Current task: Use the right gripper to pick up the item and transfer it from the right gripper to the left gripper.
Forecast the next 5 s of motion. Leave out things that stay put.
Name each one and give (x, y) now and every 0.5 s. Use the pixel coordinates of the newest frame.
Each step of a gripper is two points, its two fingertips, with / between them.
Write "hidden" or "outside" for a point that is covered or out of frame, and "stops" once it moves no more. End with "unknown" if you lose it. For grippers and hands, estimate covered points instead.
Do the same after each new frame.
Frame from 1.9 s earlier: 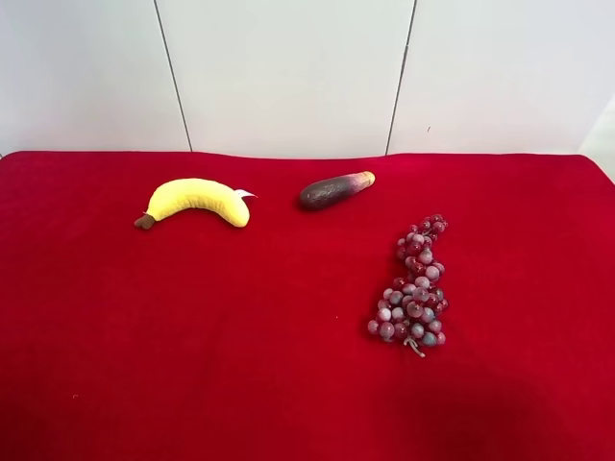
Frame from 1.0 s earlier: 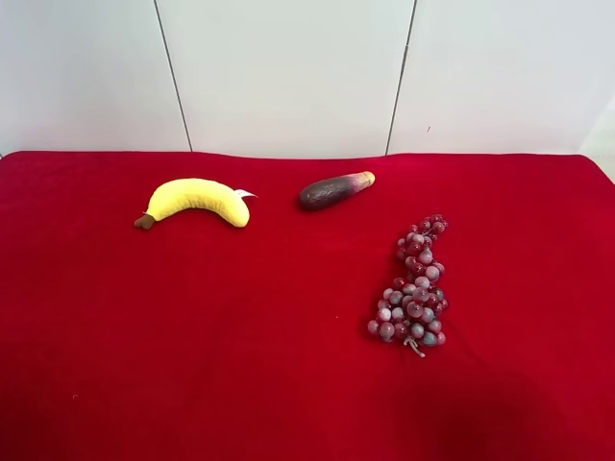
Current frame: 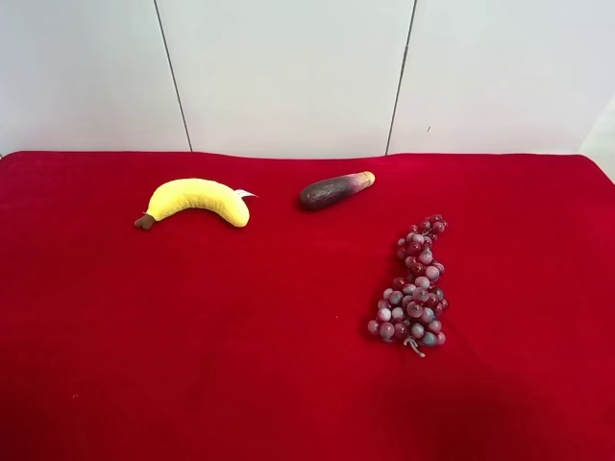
bunch of purple grapes: (414, 289) (414, 289) (414, 289) (414, 289) (414, 289) (414, 289) (414, 290) (414, 292) (413, 294) (409, 290) (370, 229)
right gripper: outside (610, 276)/(613, 267) (518, 259)/(523, 250) (457, 288)/(471, 270) (414, 305)/(437, 281) (398, 305)/(428, 278) (390, 306)/(421, 278) (391, 308)/(415, 286) (393, 309)/(410, 293) (395, 293)/(412, 281) (365, 215)/(386, 210)

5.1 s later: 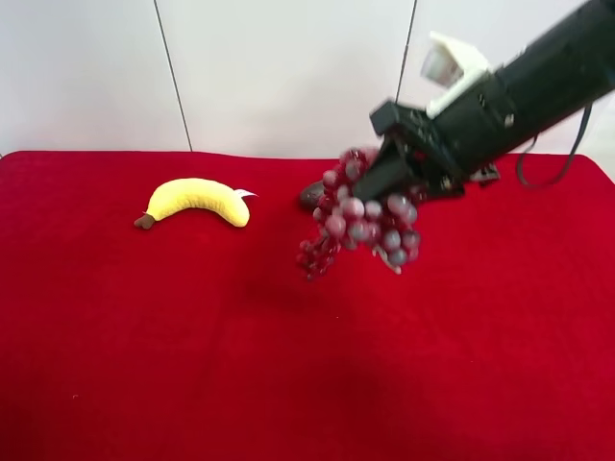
bunch of purple grapes: (358, 211) (338, 145) (298, 148) (242, 136) (216, 135) (217, 140) (216, 138) (216, 136) (231, 134) (238, 131) (244, 125)
left gripper: outside outside outside outside outside outside (124, 196)/(61, 160) (218, 195)/(148, 147) (288, 172)/(215, 126) (299, 174)/(227, 125) (308, 176)/(236, 125)
right gripper: (356, 193)/(379, 189) (322, 117)/(350, 121) (284, 112)/(312, 118) (224, 99)/(255, 107) (194, 102)/(225, 109) (196, 107)/(226, 114) (196, 104)/(226, 111) (195, 102)/(225, 110) (208, 100)/(237, 108) (212, 98)/(241, 106) (218, 89)/(248, 97)

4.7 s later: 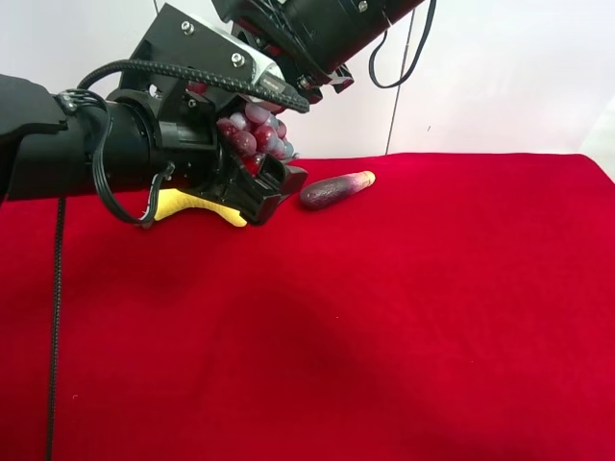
bunch of purple grapes: (241, 130) (246, 121) (238, 112) (239, 118) (248, 121) (263, 121) (277, 120) (296, 122) (286, 119) (269, 117) (261, 115)
left gripper: (304, 175)/(232, 125) (311, 177)/(239, 125) (304, 160)/(231, 113) (295, 165)/(230, 117) (287, 167)/(232, 123) (280, 167)/(237, 131) (279, 169)/(239, 134) (293, 174)/(235, 126) (323, 150)/(256, 108) (317, 141)/(251, 100) (301, 133)/(253, 101)
right gripper: (213, 97)/(243, 105) (222, 83)/(251, 91) (217, 74)/(247, 83) (216, 76)/(246, 85) (225, 82)/(255, 90) (242, 90)/(272, 97) (256, 98)/(285, 104) (270, 107)/(298, 111) (264, 108)/(292, 111) (244, 103)/(272, 106) (232, 99)/(261, 103)

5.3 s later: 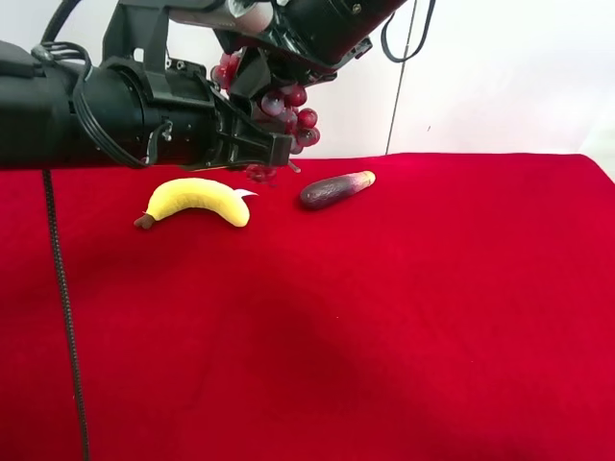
bunch of purple grapes: (265, 113) (267, 116) (281, 133) (288, 144) (277, 144) (266, 137) stops
left gripper: (283, 126)/(264, 109) (284, 126)/(265, 111) (289, 126)/(271, 110) (292, 122)/(269, 103) (284, 116)/(257, 95) (272, 110)/(245, 90) (269, 110)/(243, 89) (271, 111)/(245, 91) stops
right gripper: (234, 100)/(262, 104) (233, 100)/(263, 103) (230, 92)/(285, 87) (257, 85)/(330, 63) (305, 83)/(390, 51) (342, 77)/(434, 53) (348, 71)/(445, 55) (342, 65)/(443, 57) (337, 60)/(441, 60) outside outside

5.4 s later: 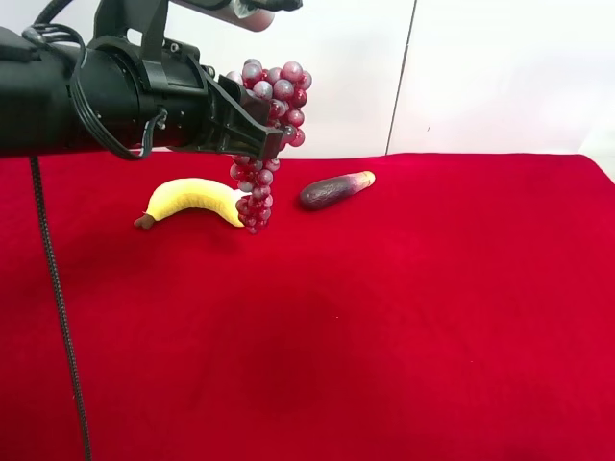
bunch of purple grapes: (267, 138) (259, 134) (258, 134) (236, 138) (215, 142) (272, 180) (270, 263) (239, 282) (235, 286) (225, 288) (195, 298)
left gripper: (273, 112)/(247, 92) (266, 108)/(240, 89) (264, 108)/(238, 88) (242, 114)/(217, 94) (221, 120)/(196, 100) (273, 158)/(250, 139) (268, 236)/(246, 218) (230, 265)/(210, 245) (226, 280)/(200, 257) (232, 280)/(176, 242) (216, 261)/(149, 222)

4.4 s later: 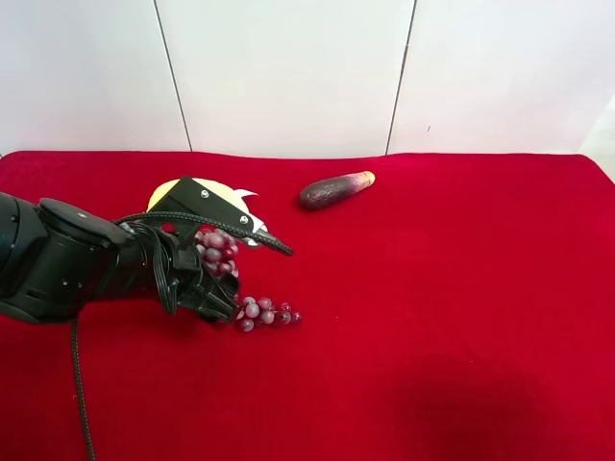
bunch of purple grapes: (229, 286) (195, 298) stops
left gripper: (234, 281)/(180, 244) (218, 267)/(152, 227) (202, 221)/(131, 186) (187, 174)/(110, 145) (191, 164)/(97, 116) (182, 174)/(100, 136) (111, 158)/(65, 133) (24, 129)/(16, 119) (3, 121)/(0, 116) outside outside

